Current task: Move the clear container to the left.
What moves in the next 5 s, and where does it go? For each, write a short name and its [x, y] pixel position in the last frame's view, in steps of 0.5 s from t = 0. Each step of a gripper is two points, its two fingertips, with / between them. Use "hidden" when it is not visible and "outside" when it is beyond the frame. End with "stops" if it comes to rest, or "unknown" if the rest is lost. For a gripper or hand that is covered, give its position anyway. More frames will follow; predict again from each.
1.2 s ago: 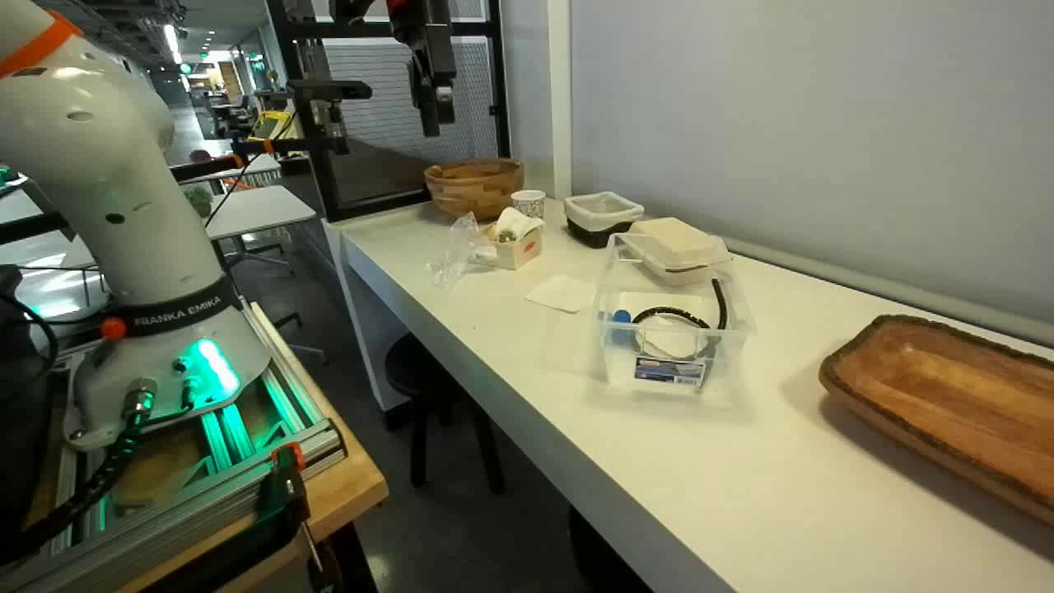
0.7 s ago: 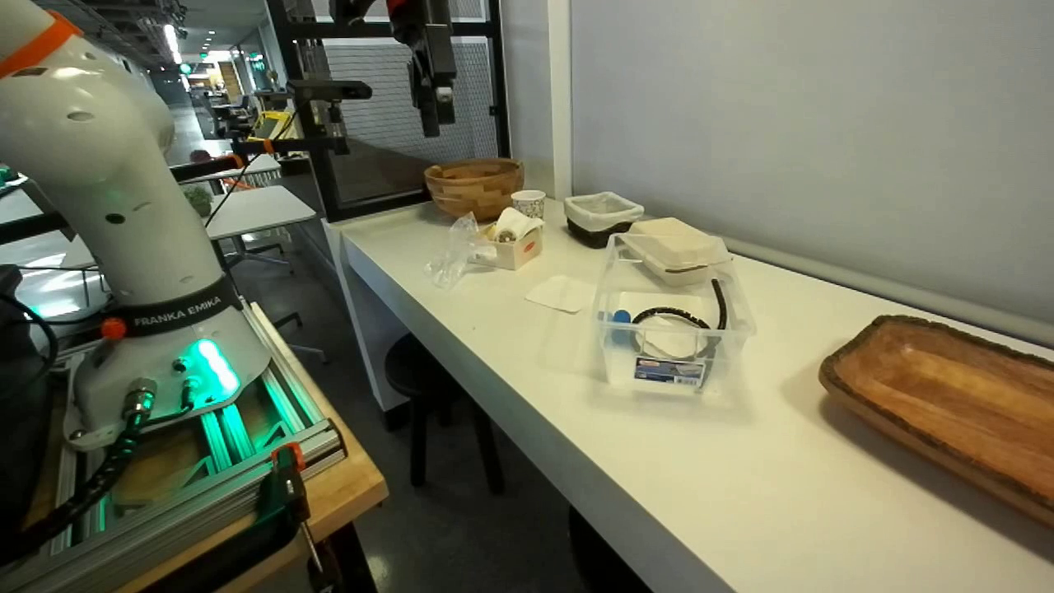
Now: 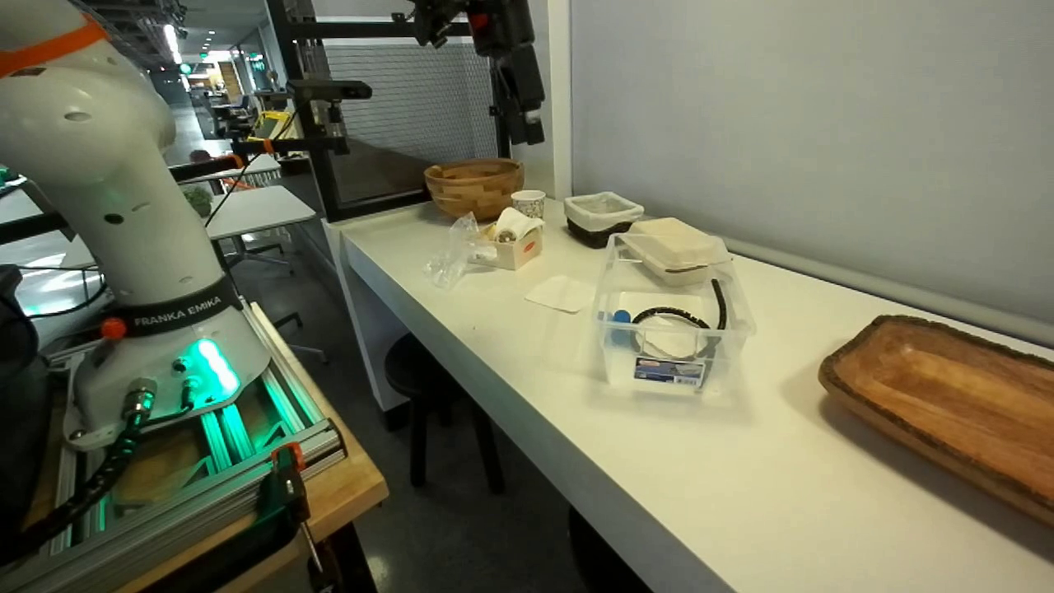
clear plastic container: [670, 315] [670, 315] [670, 315] [670, 315] [670, 315] [670, 315] [670, 315] [670, 315] [665, 302] [658, 287] [652, 273]
coiled cable with blue plug: [669, 329] [669, 329] [669, 329] [669, 329] [669, 329] [669, 329] [669, 329] [669, 329] [662, 316] [656, 302] [649, 288]
gripper: [538, 144]/[521, 145] [583, 177]/[547, 169] [587, 169]/[549, 163] [612, 171]/[568, 171] [600, 222]/[555, 219] [610, 239]/[563, 236] [620, 233]/[573, 237] [623, 249]/[588, 253] [613, 260]/[603, 261] [612, 253]/[608, 254] [588, 228]/[585, 228]

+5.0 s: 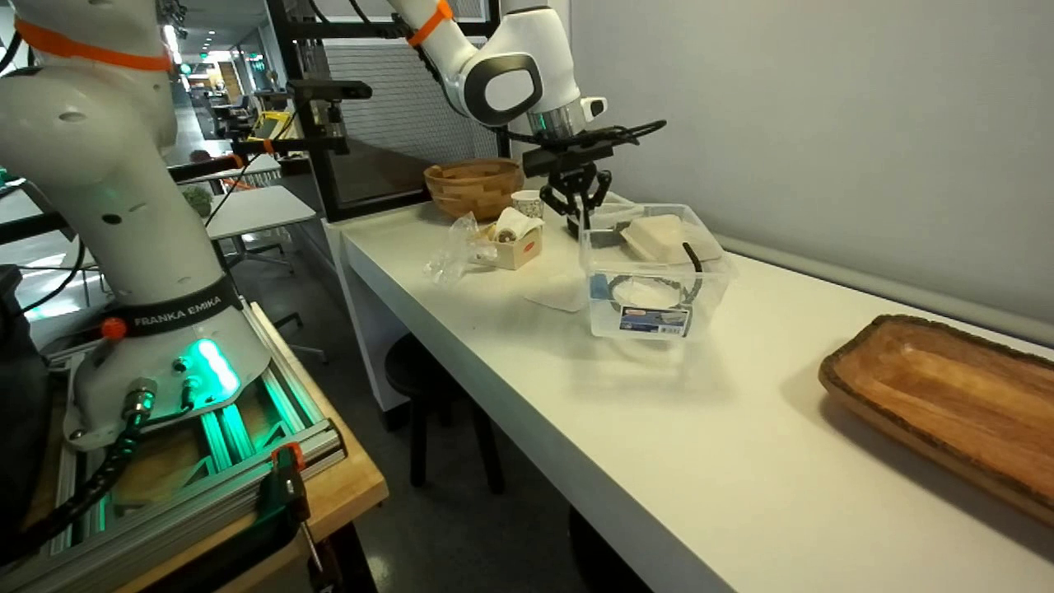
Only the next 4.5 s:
clear plastic container: [652, 273] [631, 246] [605, 241] [607, 241] [614, 242] [627, 237] [642, 237] [639, 249] stops
coiled cable with blue plug: [649, 288] [629, 260] [604, 254] [609, 254] [618, 255] [628, 250] [642, 247] [642, 262] stops
beige clamshell box: [675, 250] [675, 250] [675, 250] [678, 249] [682, 247] [692, 242] [700, 237] stops
gripper: [588, 228]/[585, 228] [554, 212]/[551, 213] [533, 206]/[530, 207] [539, 213]/[536, 214] [548, 215]/[545, 217] [554, 216]/[552, 218] [567, 220]/[565, 222] [576, 219]/[565, 229] [598, 159]/[562, 177] [629, 114]/[582, 132]

